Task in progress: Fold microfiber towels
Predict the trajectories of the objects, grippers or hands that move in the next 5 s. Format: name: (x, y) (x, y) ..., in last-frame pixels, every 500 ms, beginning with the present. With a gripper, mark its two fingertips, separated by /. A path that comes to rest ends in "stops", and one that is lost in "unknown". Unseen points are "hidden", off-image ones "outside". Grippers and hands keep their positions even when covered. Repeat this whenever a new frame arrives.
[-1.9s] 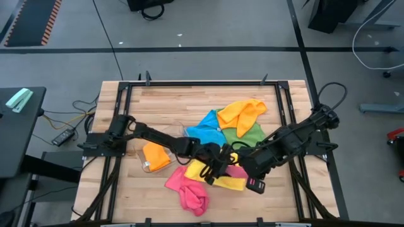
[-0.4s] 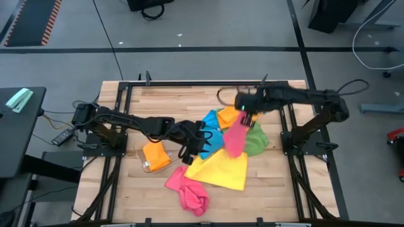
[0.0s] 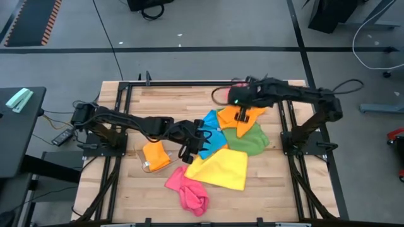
pink microfiber towel: (239, 93) (230, 123) (235, 143) (234, 157) (233, 164) (232, 165) (232, 165) (233, 165) (235, 165) (238, 166) (241, 167)
robot's left gripper: (210, 144)/(209, 150) (204, 143)/(202, 149) (204, 144)/(202, 150) (202, 147)/(200, 153) (202, 149)/(200, 154) (201, 149)/(199, 154) (200, 149)/(198, 154) (200, 149)/(198, 154) (200, 149)/(198, 154) (200, 151)/(199, 155) (202, 154)/(200, 159)
robot's right gripper: (239, 102)/(240, 102) (244, 148)/(244, 147) (244, 172)/(244, 171) (235, 191)/(236, 186) (235, 165)/(237, 158) (234, 161)/(237, 155) (233, 170)/(234, 164) (237, 173)/(238, 168) (242, 176)/(242, 176) (255, 187)/(256, 186) (266, 185)/(268, 183)

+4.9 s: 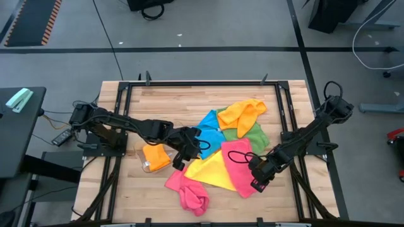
pink microfiber towel: (241, 166) (241, 167) (241, 167) (242, 167) (243, 169) (242, 172) (242, 175) (243, 177) (243, 177) (244, 188) (244, 189)
yellow microfiber towel: (219, 171) (219, 171) (219, 171) (219, 171) (219, 171) (218, 172) (218, 173) (218, 173) (218, 173) (219, 177) (220, 180)
robot's left gripper: (202, 154)/(200, 159) (205, 154)/(203, 159) (212, 163)/(211, 168) (209, 184)/(207, 189) (209, 187)/(207, 191) stops
robot's right gripper: (261, 185)/(263, 183) (271, 193)/(274, 187) (260, 191)/(260, 183) (252, 196)/(251, 190) (248, 197)/(246, 191) (236, 209)/(236, 208) (239, 212)/(237, 206) (247, 210)/(244, 203) (246, 205)/(245, 202) (251, 221)/(251, 220) (250, 209)/(250, 209)

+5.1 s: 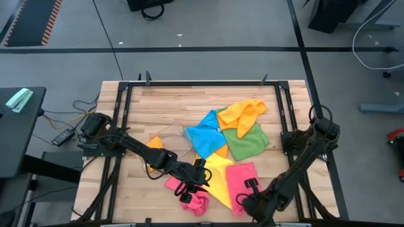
pink microfiber towel: (244, 189) (243, 183) (244, 180) (244, 179) (244, 179) (244, 179) (244, 179) (244, 179) (243, 179) (241, 180) (236, 183)
robot's left gripper: (209, 187)/(208, 192) (209, 187)/(207, 192) (207, 186)/(205, 191) (207, 186)/(205, 191) (208, 186)/(207, 191) (218, 176)/(217, 181) (227, 175)/(224, 181) (233, 171)/(226, 175) (234, 169)/(227, 173) (232, 170)/(229, 172) (221, 183)/(221, 183)
robot's right gripper: (249, 204)/(249, 204) (241, 181)/(241, 181) (240, 168)/(239, 167) (241, 165)/(239, 159) (240, 178)/(240, 172) (243, 182)/(242, 175) (246, 184)/(246, 178) (244, 182)/(244, 176) (243, 183)/(243, 176) (243, 183)/(243, 176) (238, 190)/(238, 185)

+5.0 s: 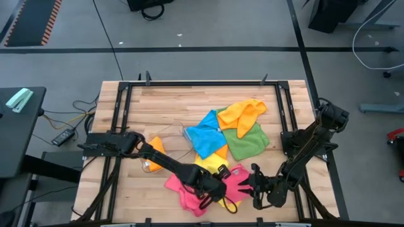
pink microfiber towel: (236, 183) (231, 186) (227, 188) (225, 189) (224, 188) (224, 187) (224, 186) (225, 189) stops
robot's left gripper: (221, 183)/(221, 183) (215, 187)/(215, 187) (208, 191)/(208, 191) (208, 192)/(207, 193) (206, 186)/(206, 188) (208, 177)/(206, 182) (205, 180)/(201, 188) (220, 201)/(218, 212) (218, 202)/(218, 214) (224, 198)/(224, 212) (215, 199)/(215, 206)
robot's right gripper: (238, 190)/(238, 185) (227, 211)/(226, 205) (225, 218)/(223, 209) (237, 207)/(234, 199) (240, 199)/(235, 193) (240, 194)/(236, 189) (238, 193)/(238, 193) (240, 196)/(240, 196) (241, 201)/(241, 201) stops

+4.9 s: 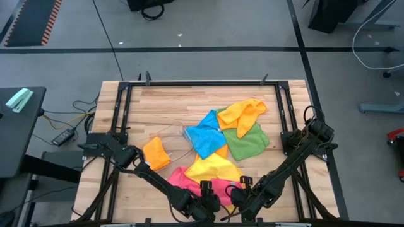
robot's left gripper: (217, 196)/(217, 206) (216, 199)/(216, 202) (212, 195)/(212, 197) (212, 185)/(211, 192) (213, 183)/(212, 188) (215, 179)/(214, 185) (216, 178)/(215, 184) (213, 176)/(212, 182) (211, 176)/(211, 181) (219, 189)/(217, 195) (221, 193)/(220, 196)
robot's right gripper: (239, 203)/(238, 203) (240, 201)/(240, 200) (238, 197)/(238, 196) (238, 194)/(238, 191) (238, 193)/(237, 186) (238, 192)/(238, 185) (237, 191)/(237, 184) (232, 191)/(231, 183) (227, 192)/(226, 185) stops

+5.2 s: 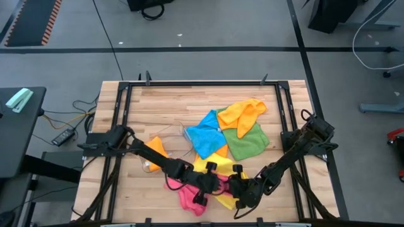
pink microfiber towel: (224, 185) (222, 183) (221, 184) (222, 184) (223, 183) (223, 183) (225, 183) (222, 182) (218, 185) (198, 187) (170, 176)
robot's left gripper: (221, 186)/(220, 189) (211, 181)/(211, 183) (211, 184)/(211, 186) (211, 184)/(211, 185) (211, 185)/(211, 187) (217, 187)/(217, 191) (218, 182)/(218, 195) (217, 178)/(217, 189) (216, 189)/(215, 191) (190, 184)/(189, 186) (149, 169)/(149, 170)
robot's right gripper: (224, 190)/(224, 183) (224, 193)/(223, 186) (225, 200)/(222, 190) (223, 193)/(218, 185) (224, 187)/(220, 182) (223, 186)/(223, 185) (223, 184)/(222, 183) (221, 184)/(221, 182) (222, 189)/(221, 186) (226, 189)/(224, 180) (223, 183)/(222, 176)

